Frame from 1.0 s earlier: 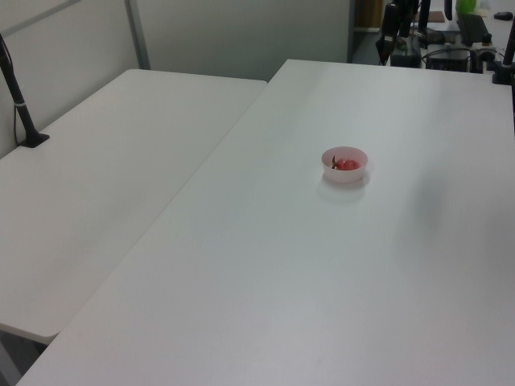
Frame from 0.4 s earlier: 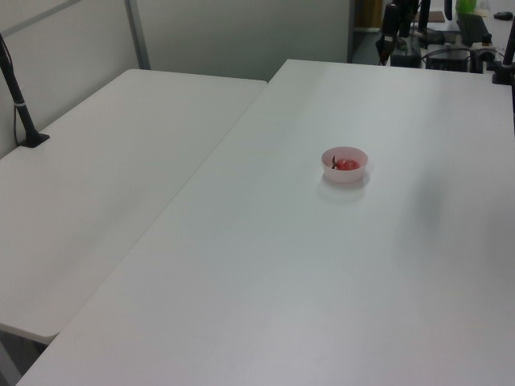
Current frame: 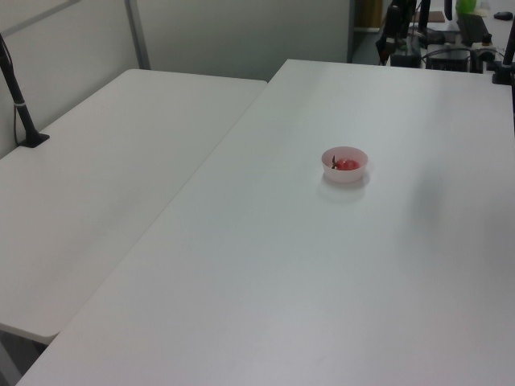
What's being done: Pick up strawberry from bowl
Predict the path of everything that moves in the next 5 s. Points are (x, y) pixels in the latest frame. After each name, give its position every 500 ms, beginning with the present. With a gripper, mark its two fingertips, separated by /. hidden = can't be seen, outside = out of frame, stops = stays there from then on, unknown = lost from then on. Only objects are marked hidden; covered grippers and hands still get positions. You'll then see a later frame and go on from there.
red strawberry: (346, 166) (346, 166) (346, 166) (346, 166) (345, 167) (341, 168) (341, 161) (342, 154) (346, 150) (362, 139) (387, 131)
gripper: (402, 39)/(391, 53) (395, 63)/(387, 79) (366, 115)/(356, 131) (353, 146)/(341, 160) (349, 158)/(337, 172) (346, 167)/(338, 176) (342, 157)/(334, 165) (343, 149)/(335, 157) (345, 146)/(338, 154) (361, 135)/(356, 143) (386, 125)/(383, 133)

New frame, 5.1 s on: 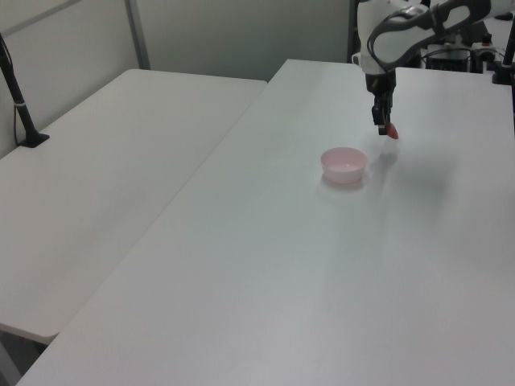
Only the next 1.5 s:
gripper: (387, 126)/(384, 134) (385, 137)/(382, 146) (381, 109)/(371, 125) (391, 71)/(377, 87)

